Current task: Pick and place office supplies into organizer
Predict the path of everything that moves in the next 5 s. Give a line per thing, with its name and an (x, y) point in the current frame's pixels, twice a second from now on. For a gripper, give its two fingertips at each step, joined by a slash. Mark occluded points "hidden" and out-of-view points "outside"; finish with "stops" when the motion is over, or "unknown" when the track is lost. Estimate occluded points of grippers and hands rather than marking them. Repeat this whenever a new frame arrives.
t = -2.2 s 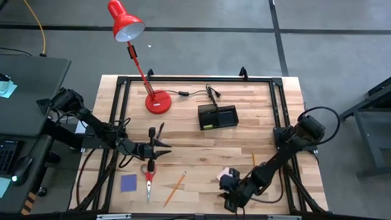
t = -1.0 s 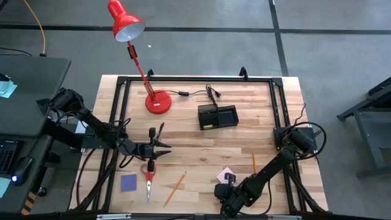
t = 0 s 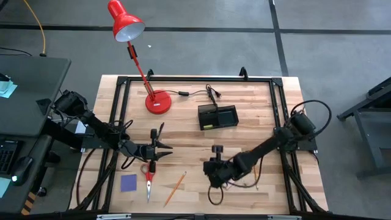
robot's right gripper: (206, 162)/(206, 162) (205, 155)/(205, 155) (217, 140)/(217, 140) (214, 129)/(214, 129) (208, 125)/(208, 125) (208, 121)/(208, 121) (208, 127)/(209, 123) (211, 145)/(212, 141) (227, 164)/(229, 160) (238, 173)/(241, 169) (243, 182)/(246, 179)

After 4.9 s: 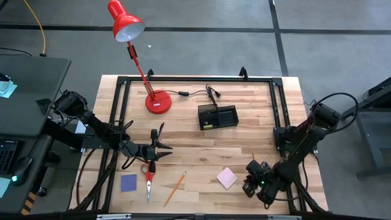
small push pin: hidden hidden hidden hidden hidden (232, 151) (222, 146) (215, 139) (214, 132) (213, 125) hidden
robot's right gripper: (243, 181)/(246, 178) (244, 185)/(247, 180) (244, 188)/(248, 183) (244, 183)/(244, 183) (243, 178)/(243, 178) (235, 160)/(235, 160) (222, 144)/(222, 144) (212, 142)/(212, 142) (220, 134)/(220, 134) (216, 125)/(216, 125) (207, 124)/(207, 124)

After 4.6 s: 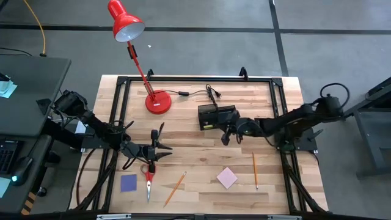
robot's right gripper: (215, 124)/(215, 124) (206, 123)/(206, 123) (207, 123)/(208, 120) (205, 140)/(207, 136) (215, 148)/(217, 144) (225, 153)/(228, 149) (230, 163)/(233, 158) (233, 174)/(234, 169) (228, 179)/(229, 173) (216, 182)/(214, 176) (209, 169)/(207, 164)

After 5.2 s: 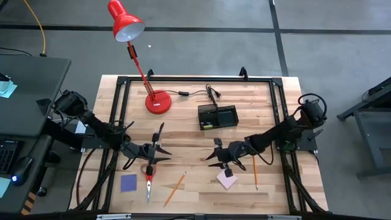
orange pencil: (175, 189) (175, 189) (175, 189) (175, 189) (175, 189) (175, 189) (176, 187) (176, 186) (173, 183) (175, 181) (176, 178)
pink sticky note pad: (227, 178) (227, 178) (227, 178) (227, 179) (228, 180) (229, 181) (229, 182) (229, 185) stops
robot's left gripper: (172, 156)/(171, 159) (177, 161)/(177, 165) (169, 171)/(171, 175) (179, 186)/(181, 190) (180, 189)/(182, 192) (185, 184)/(186, 187) (185, 181)/(187, 184) (183, 177)/(184, 180) (182, 177)/(184, 180) (183, 176)/(183, 176) (184, 174)/(184, 174)
robot's right gripper: (207, 166)/(206, 160) (212, 166)/(211, 161) (214, 161)/(213, 155) (218, 161)/(217, 156) (222, 168)/(220, 163) (224, 171)/(222, 166) (225, 172)/(223, 167) (226, 175)/(224, 170) (227, 177)/(225, 172) (226, 176)/(224, 170) (223, 176)/(221, 171)

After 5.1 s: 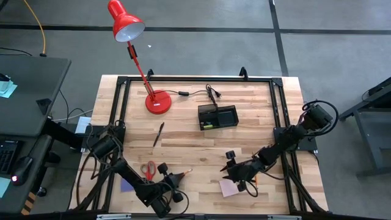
orange pencil: (176, 178) (178, 174) (181, 173) (186, 175) (194, 175) (191, 173) (200, 155) (208, 142) (210, 139) stops
robot's left gripper: (184, 174)/(184, 174) (185, 169)/(185, 169) (188, 170)/(188, 170) (193, 174)/(193, 174) (200, 173)/(200, 173) (197, 170)/(197, 170) (202, 171)/(202, 171) (198, 170)/(199, 172) (186, 174)/(187, 176) stops
robot's right gripper: (222, 177)/(220, 172) (217, 181)/(215, 175) (220, 168)/(217, 163) (218, 169)/(216, 164) (217, 171)/(215, 165) (220, 175)/(217, 169) (216, 173)/(213, 168) (216, 165)/(216, 159) (217, 153)/(218, 148) (216, 149)/(218, 144) (213, 148)/(215, 143)

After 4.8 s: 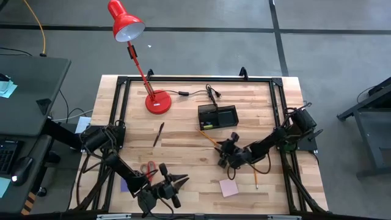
orange pencil: (210, 139) (211, 139) (211, 139) (211, 139) (208, 145) (212, 156) (217, 163) (218, 165) (216, 164) (213, 163) (212, 163)
robot's left gripper: (188, 175)/(189, 177) (188, 173)/(189, 175) (190, 174)/(190, 176) (190, 174)/(190, 176) (190, 174)/(190, 176) (192, 181)/(193, 185) (199, 172)/(199, 180) (203, 159)/(203, 167) (204, 156)/(203, 166) (203, 158)/(203, 165) (202, 162)/(202, 163)
robot's right gripper: (214, 147)/(216, 143) (217, 146)/(220, 141) (219, 146)/(221, 142) (220, 145)/(220, 145) (217, 152)/(217, 152) (224, 160)/(224, 160) (232, 164)/(232, 164) (233, 165)/(233, 165) (230, 165)/(230, 165) (227, 164)/(227, 164) (226, 164)/(226, 164)

